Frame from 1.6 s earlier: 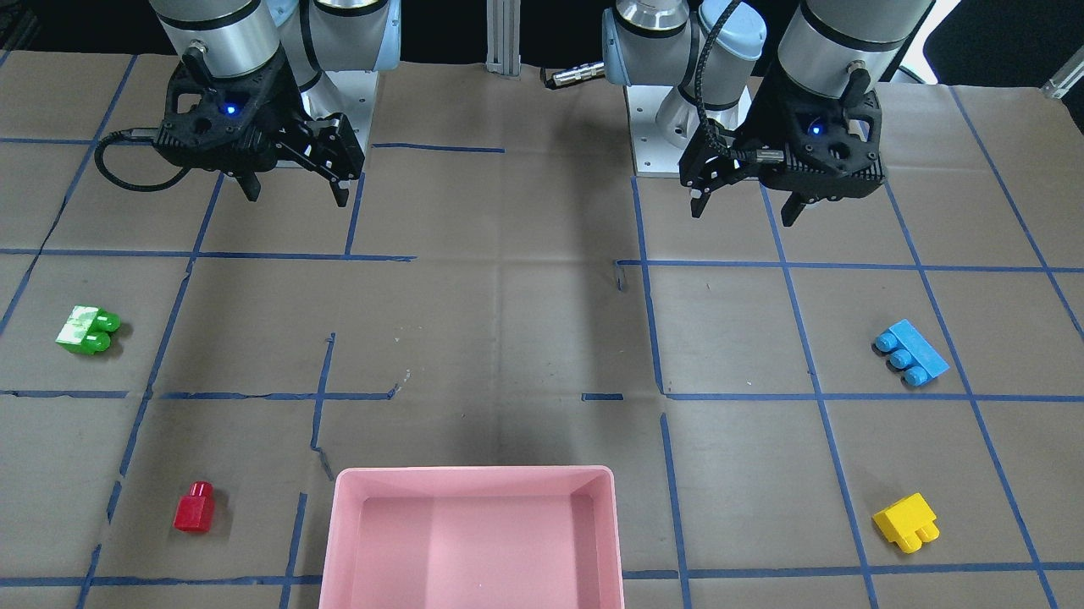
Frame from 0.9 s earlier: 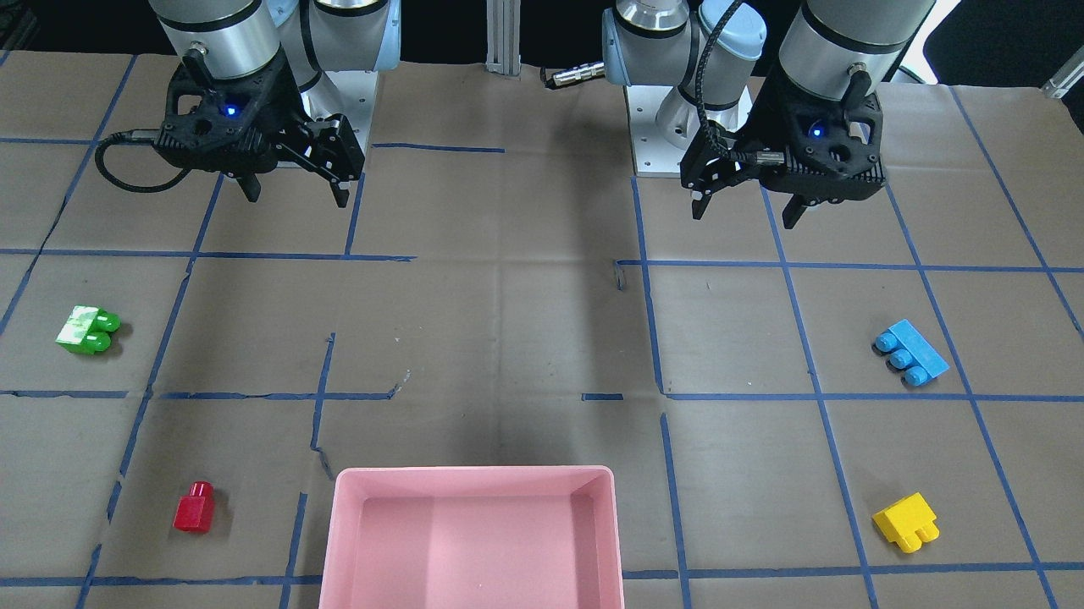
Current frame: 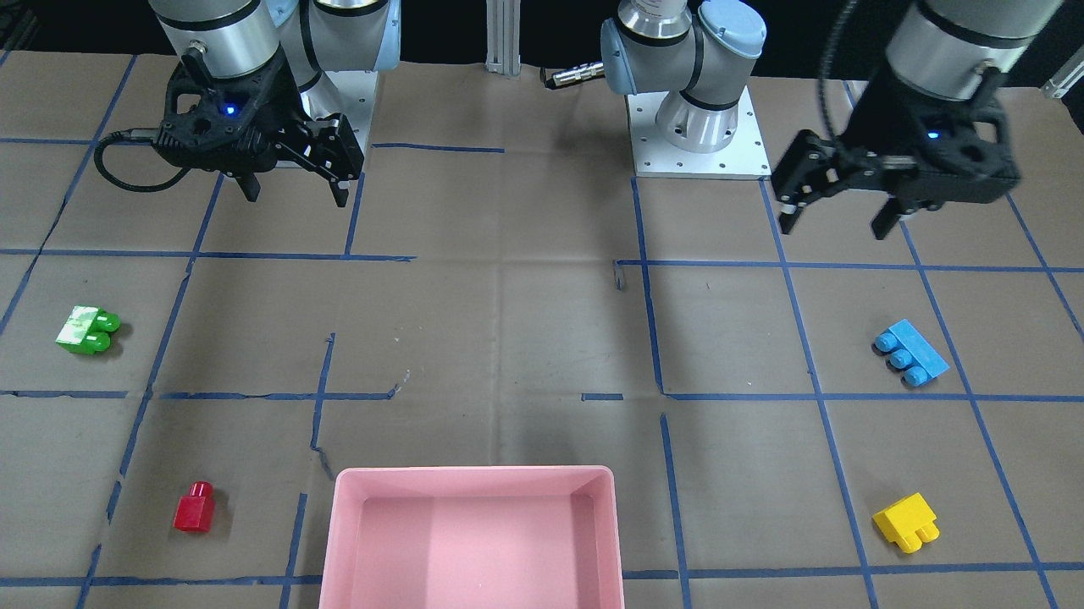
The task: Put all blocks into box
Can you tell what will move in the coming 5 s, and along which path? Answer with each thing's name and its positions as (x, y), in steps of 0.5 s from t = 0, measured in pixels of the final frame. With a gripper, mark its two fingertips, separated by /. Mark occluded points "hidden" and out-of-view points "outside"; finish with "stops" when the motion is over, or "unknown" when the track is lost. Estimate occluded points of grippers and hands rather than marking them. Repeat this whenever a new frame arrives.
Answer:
robot's left gripper: (869, 237)/(785, 233) (1040, 246)/(973, 264) outside/(1049, 282) (1073, 260)/(1037, 291) (998, 263)/(966, 294) (960, 288)/(929, 318) (942, 319)/(912, 348) (944, 345)/(914, 375) (945, 349)/(916, 378) stops
robot's right gripper: (341, 203)/(261, 197) (316, 206)/(233, 202) (210, 217)/(124, 215) (132, 230)/(43, 234) (104, 278)/(24, 280) (73, 311)/outside (93, 328)/(26, 321) (102, 338)/(39, 331) (110, 338)/(50, 330) (112, 330)/(53, 322) (118, 327)/(61, 319)

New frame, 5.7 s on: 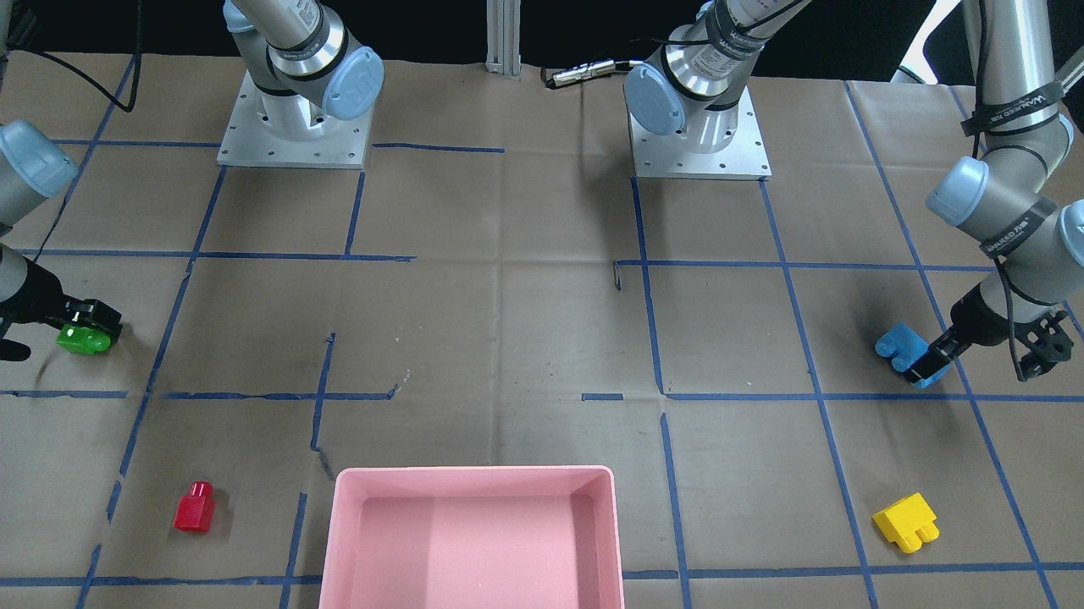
green block: (85, 335) (60, 324) (36, 312) (13, 349) (218, 412) (423, 473) (435, 505) (446, 537) (457, 568) stops
blue block: (911, 355) (910, 352) (908, 349) (917, 346) (962, 344) (991, 350) (884, 400) (777, 450) (670, 500) (595, 536) (541, 562)
robot's left gripper: (934, 354)/(907, 378) (928, 356)/(905, 376) (920, 355)/(900, 372) (929, 350)/(908, 367) (984, 351)/(957, 368) (1018, 360)/(977, 372) (936, 396)/(887, 401) (836, 440)/(784, 444) (696, 512)/(643, 522) (582, 567)/(529, 581) (571, 574)/(515, 589)
robot's right gripper: (119, 331)/(66, 324) (108, 326)/(69, 320) (73, 310)/(31, 304) (39, 337)/outside (232, 404)/(178, 404) (472, 463)/(422, 464) (529, 513)/(464, 516) (476, 524)/(397, 533) (272, 483)/(194, 499) (187, 480)/(106, 489) (195, 496)/(117, 504)

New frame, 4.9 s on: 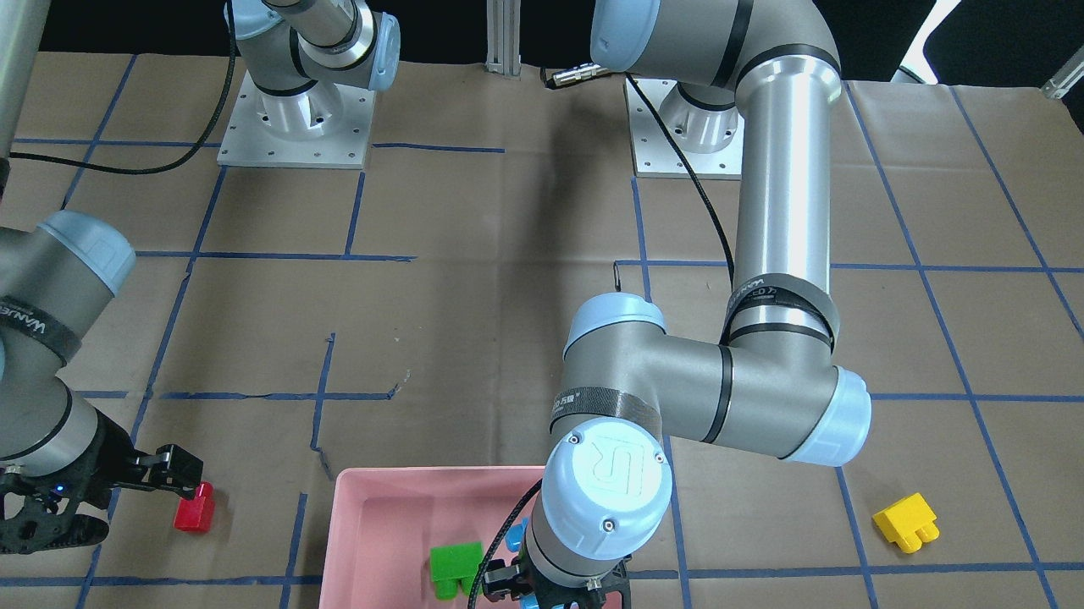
red block: (195, 507) (195, 507) (195, 507) (195, 507) (162, 494) (133, 478) (332, 492) hidden hidden hidden hidden
robot's left gripper: (570, 577)/(517, 590) (582, 567)/(505, 589) (661, 564)/(578, 589) (869, 553)/(793, 580) (1008, 524)/(940, 537) (1042, 528)/(963, 495) (1034, 560)/(969, 491) (963, 561)/(914, 496) (936, 548)/(889, 486) stops
robot's right gripper: (190, 492)/(110, 500) (208, 500)/(134, 508) (229, 497)/(160, 505) (232, 497)/(172, 504) (200, 497)/(172, 500) (161, 465)/(128, 467) (347, 470)/(316, 467) (515, 538)/(487, 535) (550, 558)/(479, 555) (512, 506)/(429, 506) (412, 375)/(319, 389)

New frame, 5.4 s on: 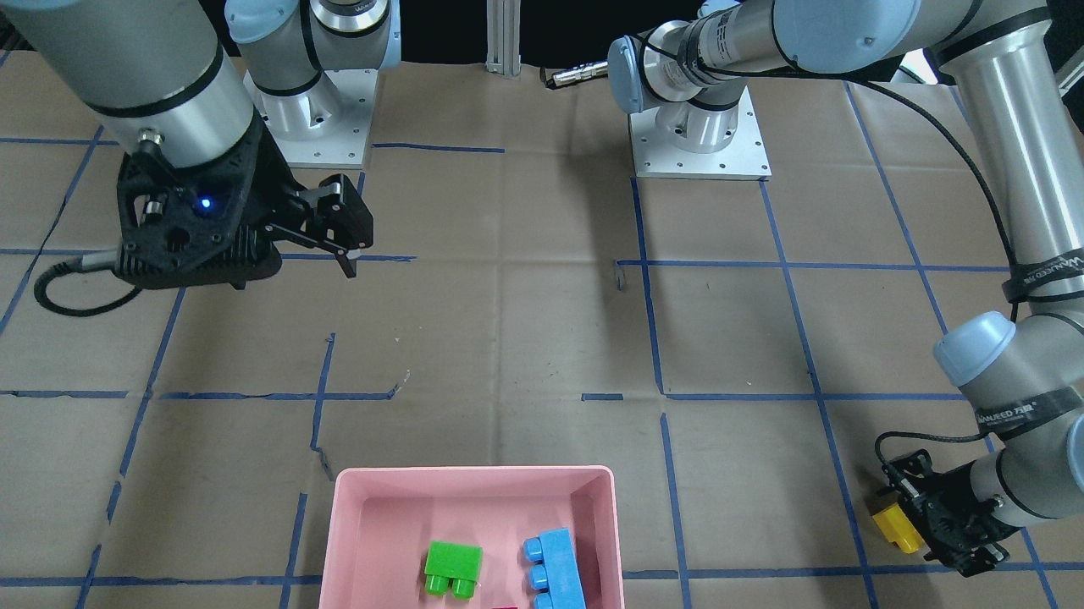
yellow block: (903, 521) (903, 519) (904, 517) (920, 515) (933, 524) (871, 539) (743, 553) (618, 565) (554, 574) stops
robot's left gripper: (926, 552)/(882, 493) (916, 543)/(880, 493) (916, 537)/(887, 498) (928, 538)/(898, 498) (970, 536)/(928, 497) (930, 564)/(878, 535) (802, 573)/(747, 562) (641, 558)/(587, 556) (584, 569)/(531, 569) (608, 561)/(525, 562) (695, 490)/(604, 492)
robot's right gripper: (352, 273)/(253, 283) (335, 212)/(246, 215) (337, 205)/(250, 207) (338, 187)/(250, 190) (344, 180)/(258, 183) (345, 180)/(261, 182) (346, 184)/(263, 187) stops

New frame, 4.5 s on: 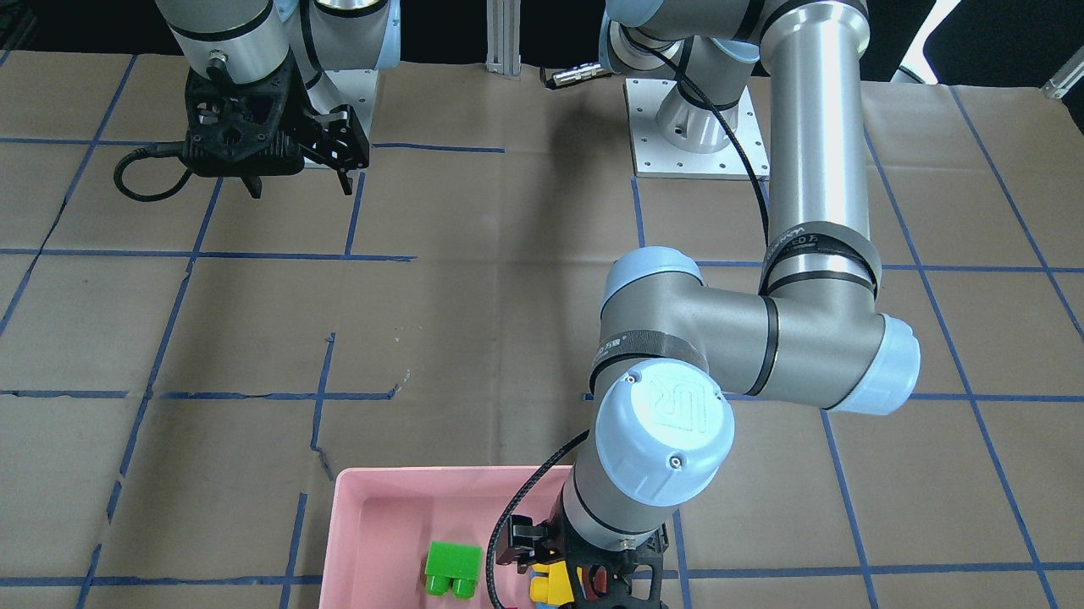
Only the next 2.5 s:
robot's left gripper: (609, 560)/(526, 561) (699, 488)/(608, 489) (798, 395)/(709, 389) (804, 284)/(717, 278) (791, 245)/(706, 238) (790, 240)/(705, 234)

